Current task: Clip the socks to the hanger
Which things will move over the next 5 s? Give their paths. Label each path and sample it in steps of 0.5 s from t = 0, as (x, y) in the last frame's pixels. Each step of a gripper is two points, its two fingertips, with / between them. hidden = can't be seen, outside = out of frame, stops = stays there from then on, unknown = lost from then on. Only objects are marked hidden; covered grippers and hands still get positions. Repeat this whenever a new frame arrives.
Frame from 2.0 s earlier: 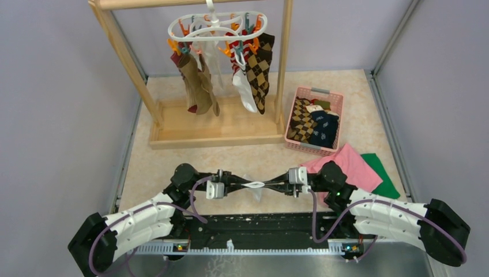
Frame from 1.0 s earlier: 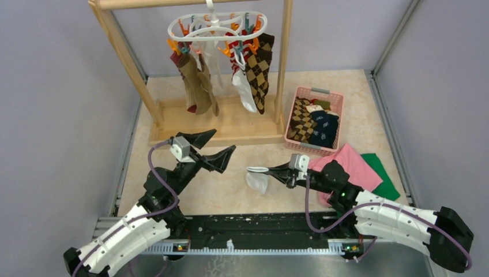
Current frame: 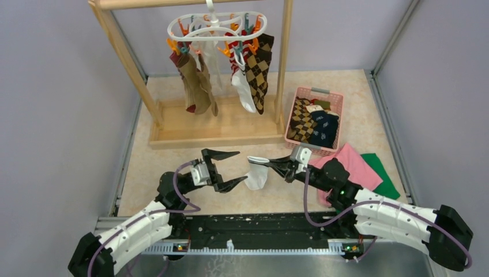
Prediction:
white sock with black stripes: (257, 174) (257, 173) (257, 173) (258, 164) (259, 156) stops
robot's left gripper: (240, 153)/(247, 175) (243, 155)/(248, 169) (238, 146)/(247, 162) (221, 102)/(230, 108) (218, 69)/(227, 71) (218, 54)/(228, 56) (219, 50)/(227, 52) (218, 48)/(223, 49) (215, 47)/(223, 49) (204, 48)/(216, 50) (213, 54)/(224, 50)
robot's right gripper: (264, 161)/(265, 160) (263, 161)/(264, 160) (265, 158)/(265, 157) (266, 144)/(266, 143) (268, 139)/(268, 138) stops

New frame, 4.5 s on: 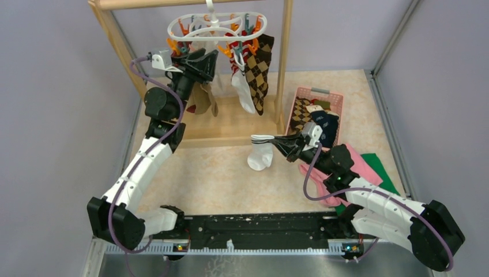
robot's left gripper: (204, 49)/(216, 50) (214, 53)/(225, 49) (212, 53)/(227, 47) (216, 48)/(232, 41) (216, 48)/(231, 42) (214, 51)/(229, 44) (218, 52)/(232, 46) (221, 50)/(236, 44) (221, 47)/(235, 40) stops

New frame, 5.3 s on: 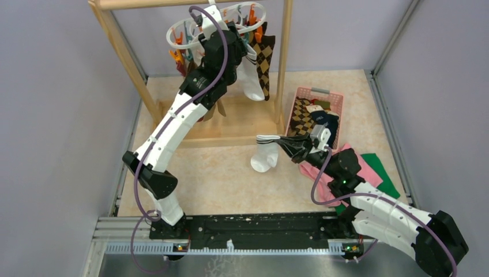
white sock with black stripes: (265, 155) (265, 154) (265, 154) (264, 155) (262, 154) (258, 152) (255, 151) stops
robot's left gripper: (221, 45)/(236, 38) (217, 46)/(233, 40) (217, 51)/(233, 45) (210, 73)/(235, 73) (240, 141)/(250, 165) (240, 138)/(250, 155) (244, 138)/(250, 148) (248, 139)/(252, 146) (250, 137)/(255, 146) (250, 138)/(255, 145) (252, 141)/(253, 141)
robot's right gripper: (275, 136)/(275, 136) (275, 136)/(275, 136) (275, 136)/(275, 136) (275, 137)/(275, 136) (269, 136)/(269, 136) (262, 135)/(263, 134) (260, 133)/(261, 133) stops

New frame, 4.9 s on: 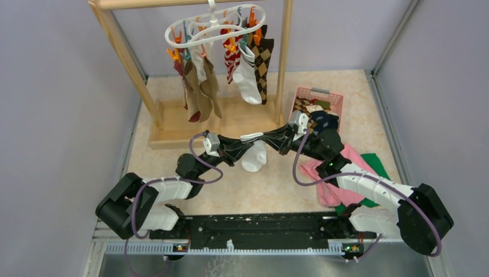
white sock with black stripes: (254, 152) (245, 146) (241, 149) (239, 152) stops
robot's left gripper: (252, 140)/(253, 142) (245, 135)/(245, 135) (240, 136)/(240, 136) (237, 141)/(237, 141) stops
robot's right gripper: (258, 135)/(258, 134) (255, 140)/(260, 129) (244, 106)/(252, 83) (222, 84)/(231, 60) (221, 66)/(234, 44) (222, 59)/(237, 40) (219, 52)/(234, 34) (215, 47)/(229, 30) (216, 46)/(227, 33) (218, 44)/(229, 32) (222, 41)/(225, 37)

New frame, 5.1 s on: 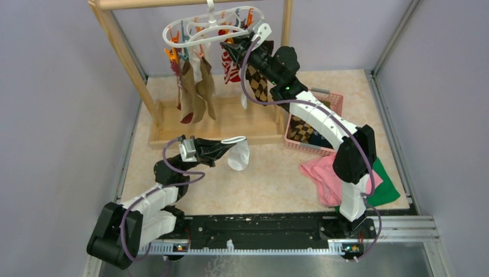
white sock with black stripes: (238, 154) (237, 141) (237, 127) (238, 108) (238, 90) stops
robot's left gripper: (235, 141)/(235, 141) (234, 133)/(234, 133) (232, 110)/(232, 110) (234, 82)/(234, 82) (235, 75)/(235, 75) stops

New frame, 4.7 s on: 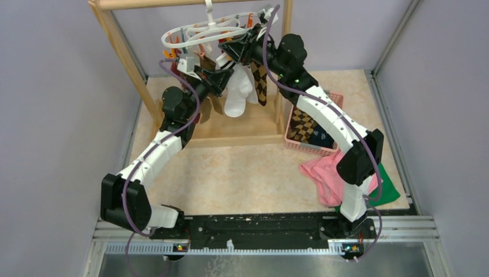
white sock with black stripes: (235, 86) (236, 89) (236, 92) (236, 91) (237, 91) (237, 90) (239, 89) (239, 92) (239, 101) (237, 112) (236, 114)
robot's left gripper: (232, 69)/(232, 69) (234, 74)/(234, 74) (234, 75)/(234, 75) (235, 73)/(235, 73) (236, 75)/(236, 75) (234, 76)/(234, 76) (238, 73)/(238, 73) (240, 75)/(240, 75) (241, 90)/(241, 90) (237, 98)/(237, 98) (237, 99)/(237, 99)
robot's right gripper: (219, 45)/(222, 42) (220, 44)/(223, 41) (220, 44)/(223, 41) (219, 44)/(222, 41) (219, 45)/(222, 42) (222, 45)/(224, 42) (222, 45)/(224, 42) (222, 45)/(224, 42) (222, 46)/(225, 43) (223, 47)/(227, 42) (226, 54)/(234, 44)

